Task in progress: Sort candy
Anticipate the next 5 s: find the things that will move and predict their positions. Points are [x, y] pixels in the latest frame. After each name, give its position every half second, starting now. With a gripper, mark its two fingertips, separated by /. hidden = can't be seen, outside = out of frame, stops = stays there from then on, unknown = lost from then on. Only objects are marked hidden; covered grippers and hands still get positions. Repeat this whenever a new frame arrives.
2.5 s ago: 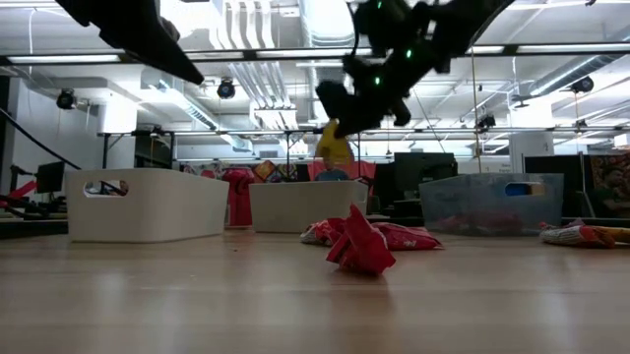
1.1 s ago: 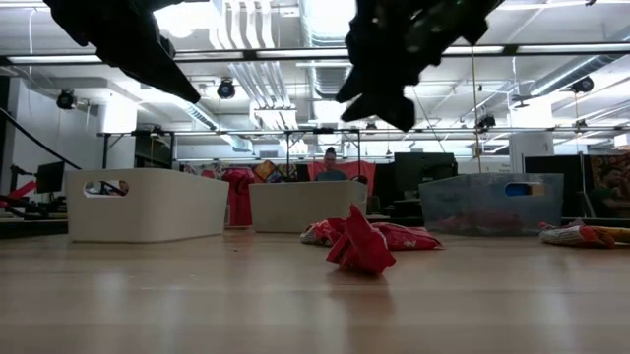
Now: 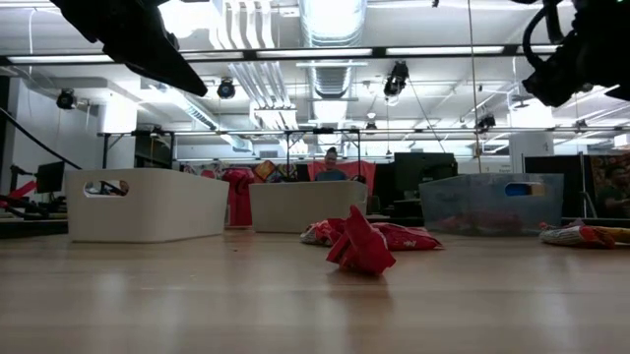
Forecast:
orange candy packet: hidden hidden hidden hidden hidden [320, 2] [298, 9] [276, 17] [244, 49] [205, 97] [157, 145]
robot's left gripper: [204, 92]/[201, 88] [203, 94]/[200, 91] [204, 93]/[201, 90] [208, 74]/[196, 66] [234, 16]/[223, 1] outside outside outside [249, 6]/[248, 4] [220, 72]/[220, 72] [142, 147]/[142, 147]
robot's right gripper: outside outside outside outside [477, 61]/[477, 61] outside outside [286, 2]/[285, 2] [285, 6]/[285, 7] [288, 49]/[291, 63] [288, 48]/[292, 66]

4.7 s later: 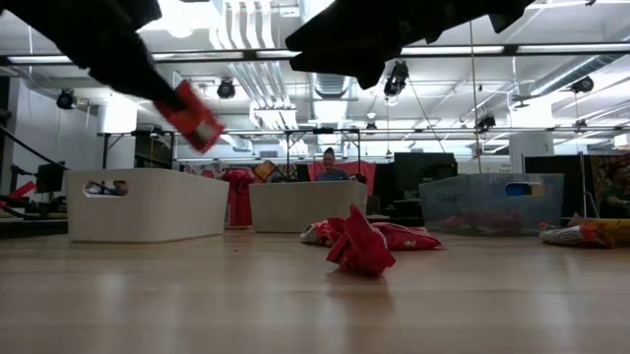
orange candy packet: [189, 116] [135, 164] hidden hidden hidden hidden hidden hidden hidden hidden hidden
robot's left gripper: [186, 104]/[186, 104] [138, 162]/[138, 162] [155, 158]/[156, 161] [194, 122]/[193, 121] [211, 113]/[208, 113] [213, 129]/[210, 130] [214, 128]/[212, 129] [216, 126]/[213, 127] [221, 122]/[219, 122] [229, 114]/[227, 114] [232, 111]/[230, 110]
robot's right gripper: [288, 49]/[292, 66] [288, 48]/[292, 66] [289, 51]/[295, 72] [332, 126]/[344, 145] [499, 165]/[508, 172] outside outside outside outside outside [449, 74]/[449, 74]

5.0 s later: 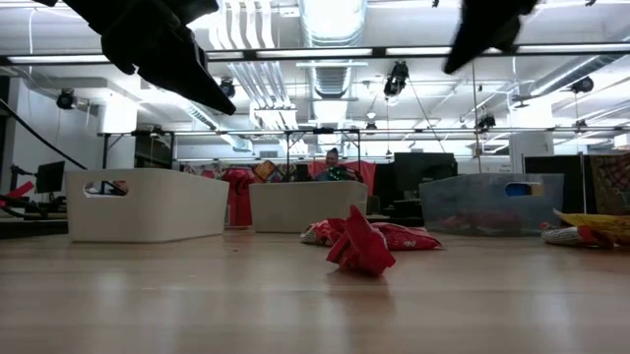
yellow candy packet: [600, 226] [601, 228] [602, 229] [602, 231] [598, 231] [546, 170] [433, 83] [341, 71] [318, 149] hidden hidden
robot's left gripper: [232, 111]/[230, 110] [232, 110]/[231, 109] [233, 108]/[232, 108] [231, 113]/[229, 113] [231, 114]/[230, 113] [231, 113]/[230, 113] [233, 112]/[231, 112] [210, 81]/[207, 78] [196, 79]/[193, 77] [196, 89]/[193, 86] [198, 112]/[196, 111]
robot's right gripper: [449, 74]/[449, 74] [575, 137]/[575, 137] [611, 160]/[623, 163] outside outside outside [413, 39]/[414, 42] [348, 84]/[350, 85] [328, 157]/[330, 158] [311, 178]/[321, 179] [308, 131]/[322, 136]

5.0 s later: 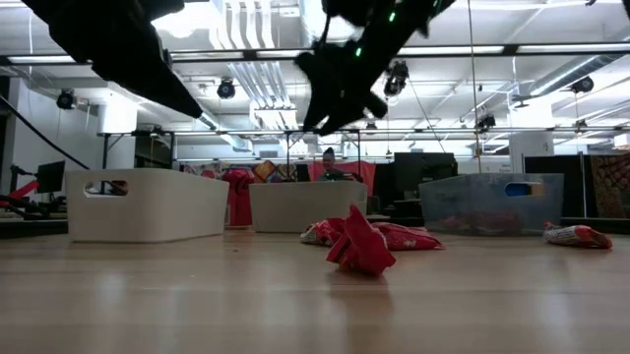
small red and white candy packet: [319, 233] [319, 233] [319, 233] [319, 233] [319, 233] [319, 233] [321, 233] [321, 156] [263, 162] [205, 168] hidden
robot's left gripper: [198, 112]/[196, 111] [228, 116]/[223, 116] [255, 123]/[249, 124] [287, 143]/[280, 151] [310, 186]/[301, 204] [325, 207]/[320, 222] [327, 231]/[323, 242] [328, 153]/[328, 154] [232, 106]/[232, 105] [181, 161]/[181, 161] [177, 176]/[178, 178]
robot's right gripper: [308, 131]/[322, 136] [370, 102]/[375, 118] [477, 116]/[474, 131] [536, 130]/[522, 137] [525, 112]/[523, 121] [519, 117]/[518, 125] [506, 113]/[507, 121] [441, 89]/[445, 104] [411, 82]/[422, 99] stops

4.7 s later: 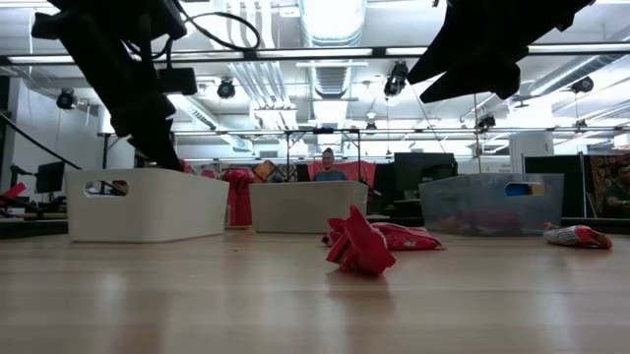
robot's left gripper: [177, 171]/[178, 172] [176, 177]/[178, 180] [178, 169]/[182, 172] [161, 164]/[163, 168] [178, 153]/[180, 154] [204, 132]/[203, 130] [204, 131]/[205, 130] [205, 131]/[205, 130] [206, 148]/[207, 149] [207, 141]/[208, 141] [216, 127]/[215, 125]
robot's right gripper: [410, 82]/[422, 98] [409, 79]/[422, 98] [406, 76]/[421, 101] [395, 52]/[409, 89] [491, 125]/[525, 160] [622, 149]/outside outside outside outside outside [576, 185]/[577, 185]

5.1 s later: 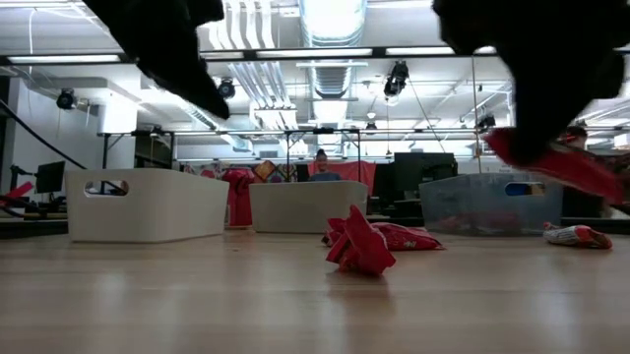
long red candy packet: [554, 163] [434, 149] [369, 118] [352, 88] [381, 45] [440, 120] [485, 185] [476, 211] [474, 216] stops
robot's left gripper: [225, 117]/[223, 112] [230, 100]/[225, 93] [251, 78]/[247, 69] [248, 81]/[243, 69] [254, 77]/[255, 67] [250, 62]/[252, 53] [258, 58]/[261, 45] [273, 77]/[276, 65] [304, 125]/[308, 122] [346, 154]/[356, 159] [356, 182]/[370, 191]
robot's right gripper: [528, 166]/[529, 167] [418, 148]/[419, 149] [363, 119]/[364, 119] [343, 86]/[344, 86] [370, 44]/[371, 45] [472, 123]/[473, 122] [475, 183]/[482, 181] [445, 167]/[456, 167] [445, 137]/[453, 144] [457, 115]/[462, 125] [450, 122]/[456, 129]

